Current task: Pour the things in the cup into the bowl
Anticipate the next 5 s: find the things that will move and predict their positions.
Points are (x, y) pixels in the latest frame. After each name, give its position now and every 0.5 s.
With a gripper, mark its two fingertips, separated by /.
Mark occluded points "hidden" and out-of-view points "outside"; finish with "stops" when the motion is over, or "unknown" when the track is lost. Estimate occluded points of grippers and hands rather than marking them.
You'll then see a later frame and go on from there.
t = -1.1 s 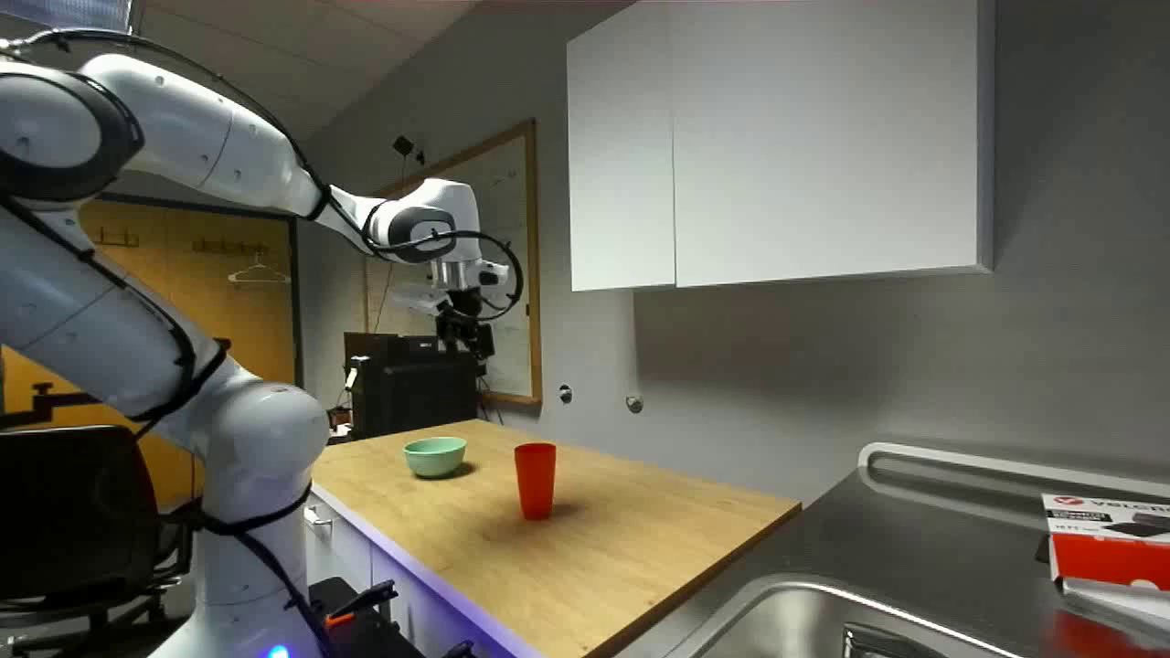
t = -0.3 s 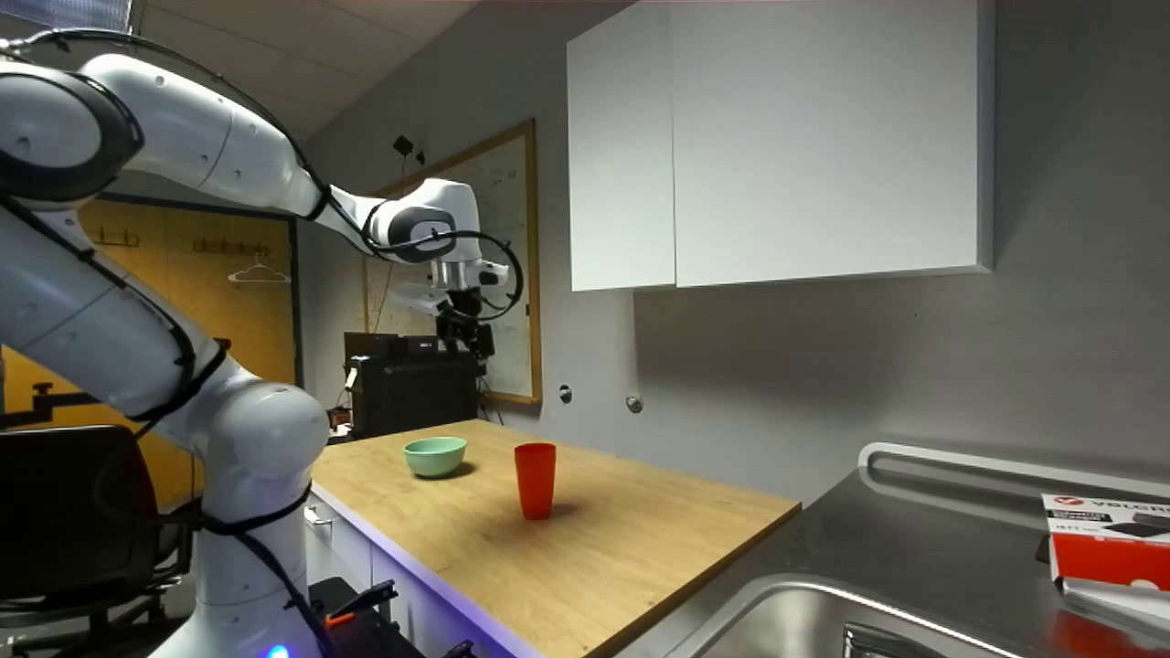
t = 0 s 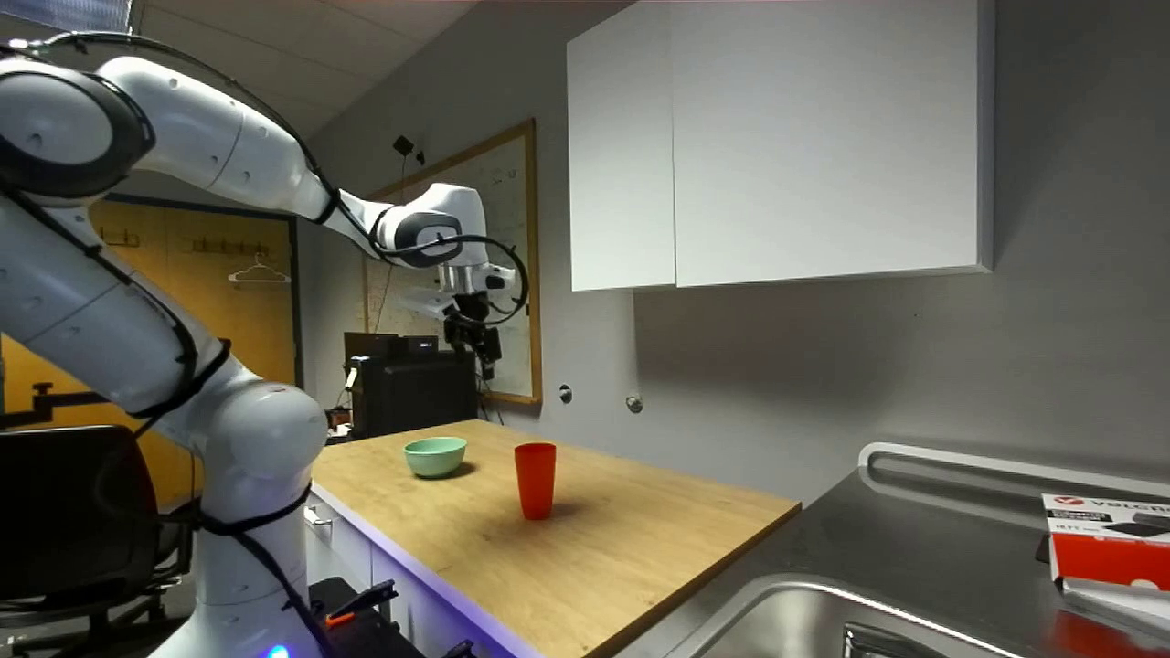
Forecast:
red plastic cup: (536, 479) (536, 479) (536, 479) (536, 479) (545, 480) (541, 470) (526, 453) (511, 436) (477, 433) (465, 438) (467, 434)
gripper: (488, 377)/(463, 365) (526, 399)/(504, 385) (554, 433)/(537, 414) (563, 467)/(550, 446) (562, 481)/(555, 467) (561, 470)/(560, 468) (551, 441)/(550, 441) (519, 420)/(518, 420) (486, 415)/(485, 415) (469, 418)/(468, 419) (464, 418)/(463, 419)

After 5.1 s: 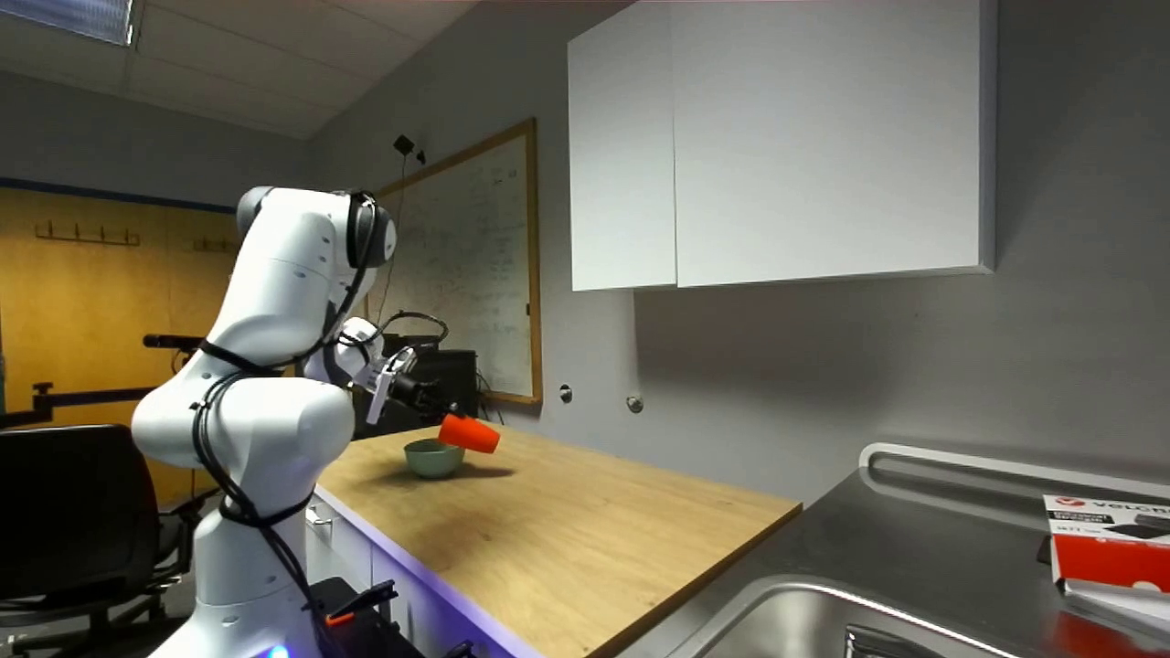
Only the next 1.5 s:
red plastic cup: (468, 433) (479, 408) (483, 394) (484, 386)
gripper: (464, 414)/(463, 415) (470, 390)/(470, 391) (471, 381)/(471, 382) (470, 373)/(470, 374)

